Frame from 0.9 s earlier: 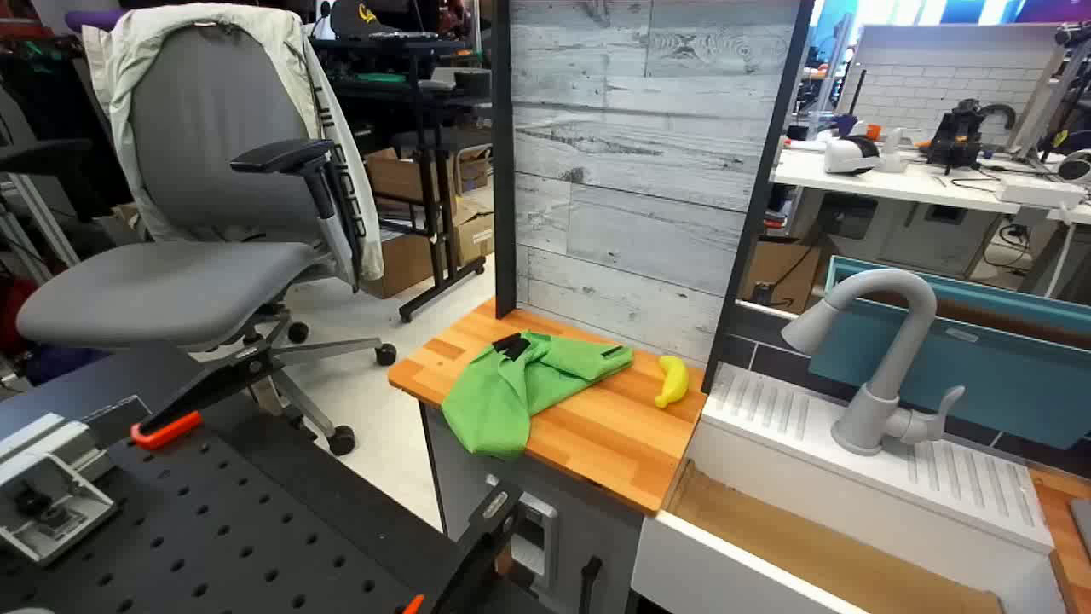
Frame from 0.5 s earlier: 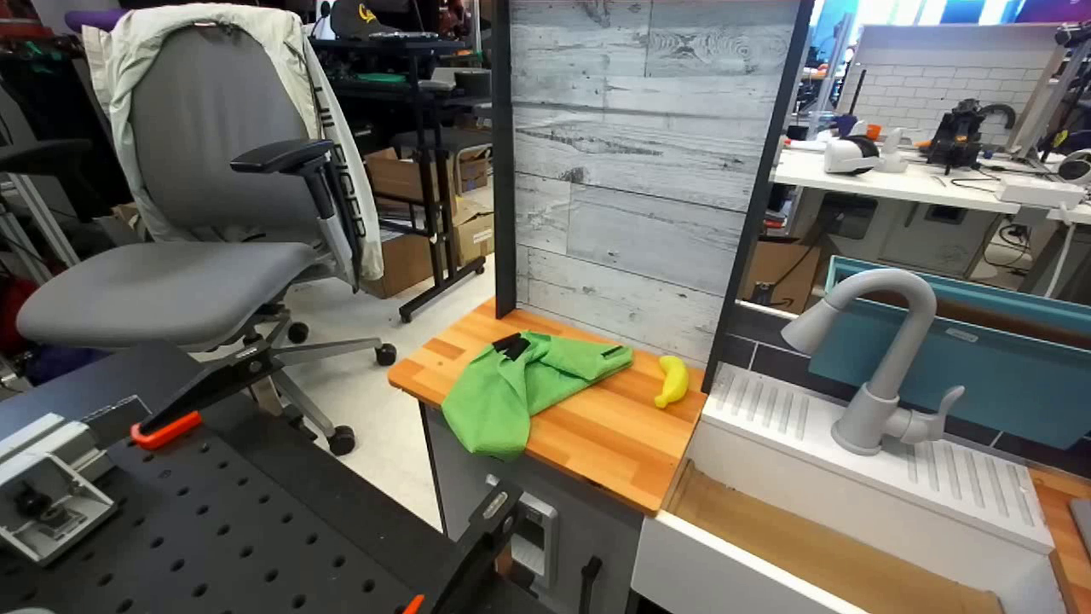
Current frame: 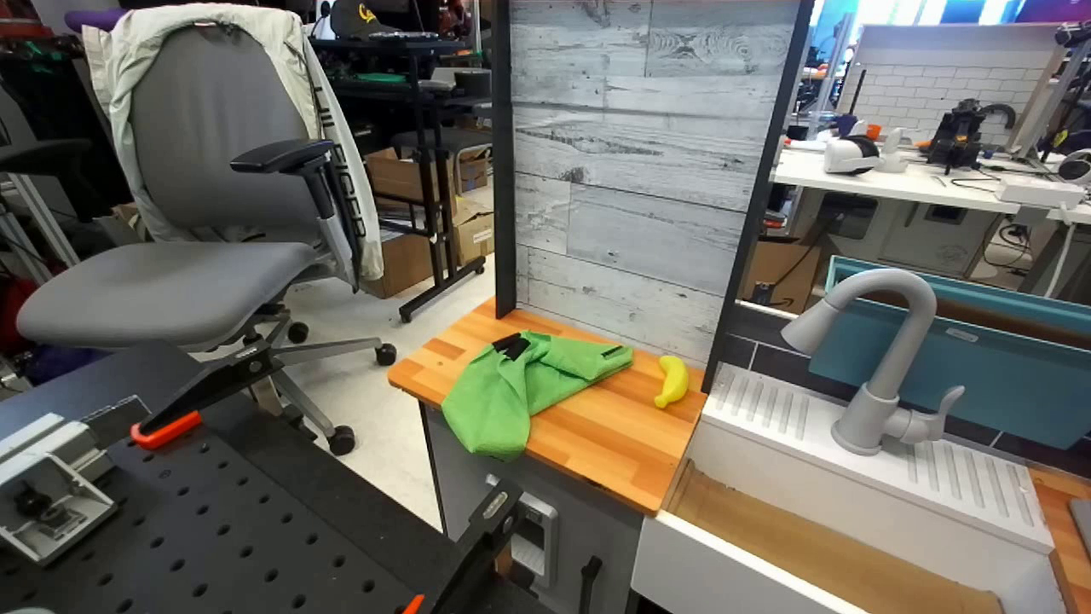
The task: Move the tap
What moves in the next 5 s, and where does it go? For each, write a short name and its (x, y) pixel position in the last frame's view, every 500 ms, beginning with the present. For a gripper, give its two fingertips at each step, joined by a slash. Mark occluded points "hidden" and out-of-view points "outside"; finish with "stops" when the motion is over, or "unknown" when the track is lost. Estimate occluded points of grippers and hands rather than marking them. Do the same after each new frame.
black robot gripper: outside outside outside (626, 32)/(699, 55) (674, 76)/(748, 104) (730, 149)/(793, 185) (762, 202)/(811, 240) (794, 241)/(834, 279) (826, 280)/(856, 319) (845, 299)/(874, 331) (862, 315)/(891, 338)

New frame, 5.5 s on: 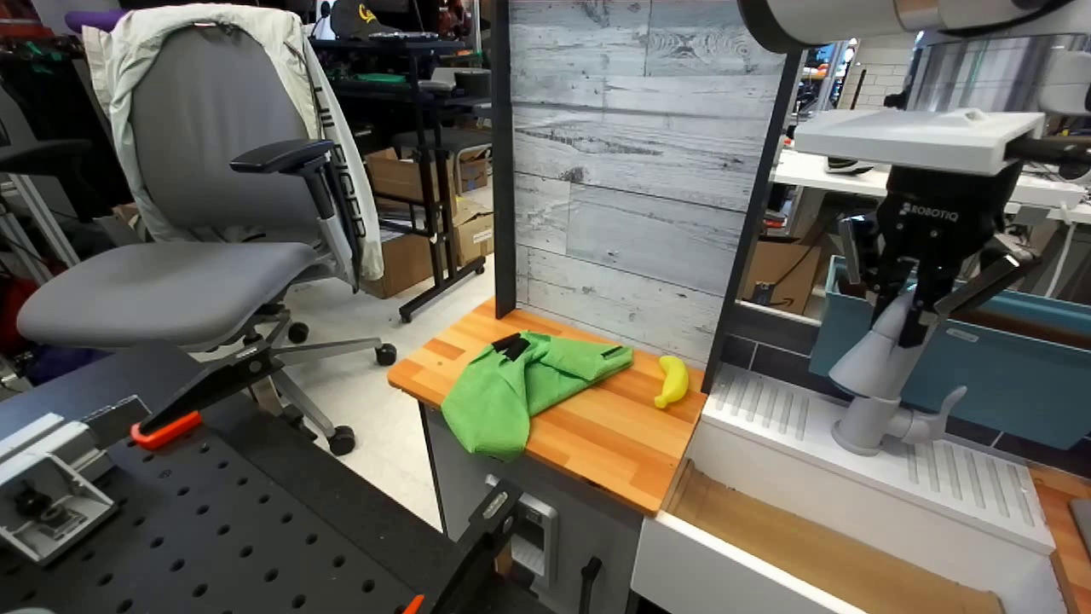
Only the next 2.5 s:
black robot gripper: (880, 333)/(909, 346) (885, 337)/(970, 361) (891, 341)/(1032, 377) (905, 308)/(1050, 347) (920, 271)/(1061, 311) (932, 241)/(1070, 281)

